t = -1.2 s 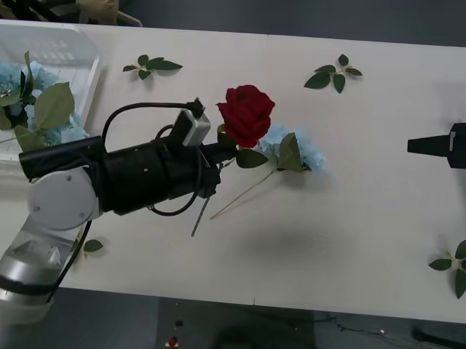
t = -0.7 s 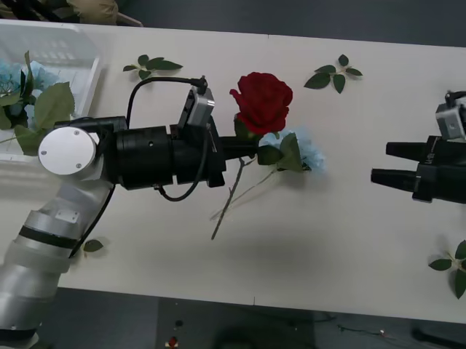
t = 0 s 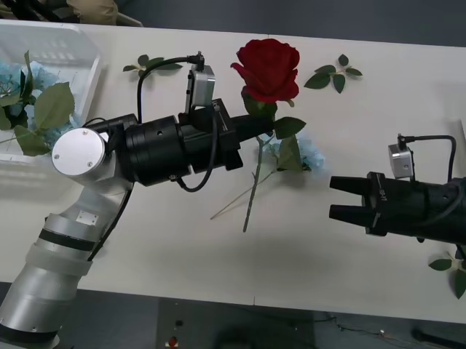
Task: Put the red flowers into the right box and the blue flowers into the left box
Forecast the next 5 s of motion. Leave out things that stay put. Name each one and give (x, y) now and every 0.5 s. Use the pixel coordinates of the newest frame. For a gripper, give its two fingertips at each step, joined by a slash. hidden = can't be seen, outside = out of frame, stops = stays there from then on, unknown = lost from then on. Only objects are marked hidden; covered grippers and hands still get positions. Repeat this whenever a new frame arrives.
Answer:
red rose: (267, 102) (263, 95) (263, 95) (262, 95) (262, 95) (259, 96) (257, 97) (279, 100) (377, 103) hidden hidden
robot's left gripper: (271, 119)/(271, 118) (269, 113)/(269, 112) (269, 113)/(269, 112) (269, 113)/(269, 112) (269, 112)/(269, 112) (272, 116)/(266, 108) (280, 128)/(259, 98) (261, 130)/(243, 104) (200, 161)/(185, 141) (240, 175)/(221, 153) (275, 191)/(256, 164)
robot's right gripper: (328, 209)/(328, 184) (278, 216)/(277, 190) (244, 209)/(248, 185) (222, 198)/(228, 181) (220, 188)/(220, 187) (220, 188)/(220, 187) (220, 188)/(220, 187) (241, 187)/(242, 186) (348, 186)/(349, 185) outside outside

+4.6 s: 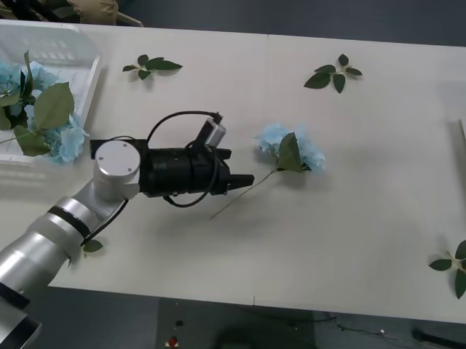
blue hydrangea flower: (285, 156) (285, 156) (284, 150) (282, 137) (194, 113) (105, 88) (16, 64) (39, 74) (43, 76) stops
robot's left gripper: (253, 178)/(233, 155) (276, 194)/(260, 169) (268, 194)/(267, 191) (263, 168)/(263, 168) (109, 95)/(109, 95) outside (1, 107)/(1, 106) (4, 102)/outside (6, 63)/outside (153, 92)/(129, 65) (194, 181)/(177, 148)
robot's right gripper: outside outside outside outside (449, 148)/outside (363, 157)/(384, 137) (312, 178)/(321, 139) (265, 188)/(272, 147) (254, 193)/(260, 151) stops

